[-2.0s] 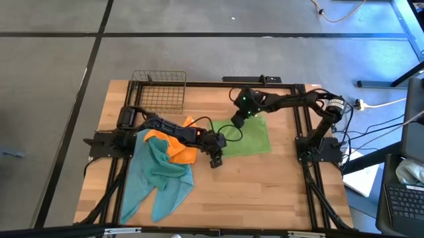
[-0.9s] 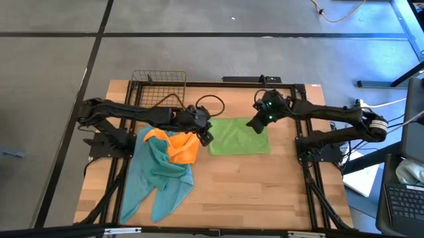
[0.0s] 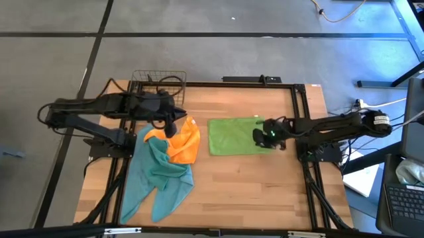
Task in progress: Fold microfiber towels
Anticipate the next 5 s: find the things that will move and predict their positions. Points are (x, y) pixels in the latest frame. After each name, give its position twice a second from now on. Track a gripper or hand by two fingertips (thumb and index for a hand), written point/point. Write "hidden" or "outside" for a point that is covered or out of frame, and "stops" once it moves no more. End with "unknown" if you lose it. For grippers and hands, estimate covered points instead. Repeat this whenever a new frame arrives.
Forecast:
green microfiber towel: (238, 136) (238, 136) (238, 136) (238, 136) (238, 136) (237, 135) (236, 136) (231, 136) (215, 139) (211, 140) (211, 139)
robot's left gripper: (186, 113)/(187, 115) (183, 115)/(184, 117) (184, 114)/(184, 116) (184, 113)/(184, 114) (184, 113)/(184, 114) (184, 113)/(184, 114) (184, 112)/(184, 114) (185, 112)/(185, 113) (185, 115)/(185, 117) (184, 123)/(185, 125) (184, 126)/(184, 127)
robot's right gripper: (256, 145)/(260, 146) (267, 153)/(272, 155) (269, 150)/(274, 153) (266, 151)/(271, 154) (266, 148)/(271, 151) (269, 144)/(269, 145) (260, 140)/(260, 140) (240, 136)/(240, 136) (210, 146)/(210, 145) (196, 139)/(196, 139) (198, 147)/(199, 145)

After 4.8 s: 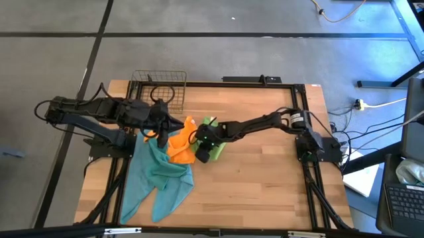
green microfiber towel: (211, 139) (211, 139) (211, 139) (213, 140) (219, 139) (220, 139) (220, 139) (220, 139) (219, 139) (218, 138) (214, 136)
robot's left gripper: (184, 125)/(184, 127) (184, 126)/(184, 127) (183, 122)/(184, 124) (182, 117)/(183, 119) (183, 116)/(184, 117) (181, 121)/(182, 122) (184, 112)/(185, 114) stops
robot's right gripper: (199, 149)/(199, 148) (189, 141)/(191, 138) (215, 145)/(216, 142) (222, 153)/(222, 150) (220, 142)/(221, 139) (233, 146)/(237, 144) (236, 149)/(244, 152) (234, 147)/(242, 151) (229, 140)/(236, 144) (229, 137)/(235, 139) (231, 136)/(231, 136)

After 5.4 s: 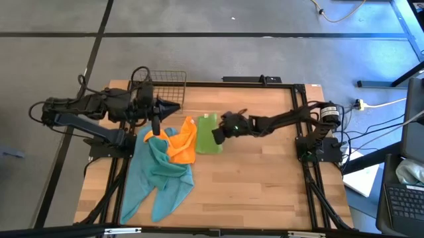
green microfiber towel: (209, 134) (205, 125) (204, 122) (204, 126) (204, 136) (205, 143) (207, 147) (205, 130) (195, 124) (181, 112) (173, 103)
robot's left gripper: (180, 105)/(180, 107) (187, 105)/(186, 109) (200, 102)/(198, 110) (202, 107)/(199, 113) (205, 118)/(200, 125) (206, 131)/(201, 137) (206, 129)/(203, 136) (201, 121)/(201, 121) (186, 114)/(186, 114) (175, 100)/(175, 100) (164, 89)/(164, 89)
robot's right gripper: (212, 131)/(212, 131) (206, 121)/(206, 121) (206, 116)/(206, 116) (203, 123)/(203, 123) (203, 127)/(203, 127) (204, 141)/(204, 141) (205, 141)/(205, 141) (204, 121)/(204, 119) (196, 111)/(195, 102) (187, 95)/(187, 86) (193, 100)/(193, 92)

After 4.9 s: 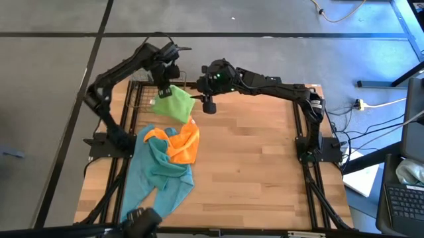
green microfiber towel: (174, 104) (169, 98) (165, 93) (164, 90) (167, 89) (169, 89) (169, 89) (168, 91) (167, 92) (166, 91) (163, 90)
hand on the right: outside outside outside outside outside outside outside outside (204, 235)/(209, 229) (191, 234)/(196, 224) (180, 234)/(185, 224)
robot's left gripper: (166, 90)/(166, 90) (158, 80)/(158, 80) (158, 81)/(158, 81) (155, 77)/(155, 77) (155, 79)/(155, 79) (165, 78)/(165, 78) (157, 90)/(157, 90) (155, 87)/(155, 87) (161, 86)/(161, 86) (162, 86)/(162, 86) (160, 78)/(160, 78)
robot's right gripper: (191, 97)/(191, 89) (196, 95)/(196, 87) (198, 87)/(200, 80) (199, 89)/(201, 82) (198, 88)/(199, 81) (198, 87)/(199, 81) (198, 88)/(199, 81) (197, 88)/(199, 82) (189, 78)/(191, 70) (177, 79)/(178, 70) (171, 91)/(172, 82)

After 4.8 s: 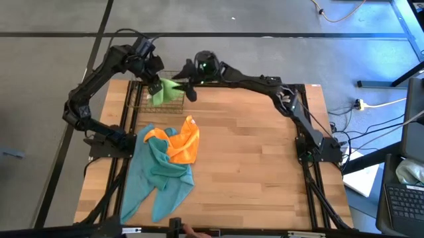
green microfiber towel: (166, 91) (160, 89) (161, 89) (163, 88) (164, 82) (165, 88) (164, 94) (163, 96) (162, 93) stops
hand on the right: (180, 235)/(185, 225) (180, 232)/(185, 221) (179, 232)/(184, 222) (180, 232)/(185, 223) (183, 230)/(189, 223) (181, 232)/(187, 226) (180, 234)/(186, 227) (180, 234)/(185, 227) (180, 233)/(185, 223) (180, 225)/(187, 214) outside
robot's left gripper: (161, 82)/(161, 82) (154, 81)/(154, 81) (158, 79)/(158, 79) (157, 78)/(157, 78) (152, 80)/(152, 80) (152, 88)/(152, 88) (152, 90)/(152, 90) (151, 85)/(151, 85) (151, 83)/(151, 84) (155, 85)/(155, 85) (155, 82)/(155, 82)
robot's right gripper: (172, 88)/(172, 79) (169, 79)/(171, 70) (167, 89)/(168, 79) (171, 89)/(172, 84) (175, 78)/(176, 77) (173, 88)/(173, 87) (173, 97)/(173, 96) (173, 93)/(173, 92) (171, 91)/(172, 85) (172, 83)/(174, 77) (172, 87)/(173, 80)

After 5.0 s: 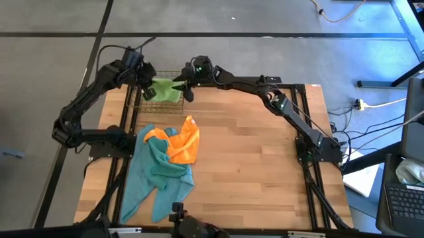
green microfiber towel: (164, 91) (164, 91) (162, 87) (165, 83) (166, 83) (168, 83) (168, 82) (165, 83) (162, 85) (160, 87) (161, 89)
hand on the right: outside outside outside (185, 219)/(188, 214) (186, 217)/(189, 212) (187, 214)/(190, 209) (186, 214)/(189, 209) (186, 216)/(189, 212) (186, 219)/(189, 213) (185, 221)/(189, 212) (195, 229)/(200, 219)
robot's left gripper: (155, 82)/(155, 82) (158, 80)/(158, 80) (154, 81)/(154, 81) (150, 77)/(150, 77) (149, 77)/(149, 77) (151, 80)/(151, 80) (150, 71)/(150, 71) (148, 72)/(148, 72) (145, 75)/(146, 75) (149, 77)/(150, 78) (152, 82)/(152, 82)
robot's right gripper: (172, 87)/(173, 80) (173, 89)/(173, 82) (173, 80)/(174, 79) (174, 77)/(174, 77) (173, 82)/(173, 81) (175, 82)/(175, 82) (175, 79)/(175, 79) (175, 80)/(175, 79) (175, 82)/(176, 79) (174, 81)/(176, 75) (182, 62)/(185, 57)

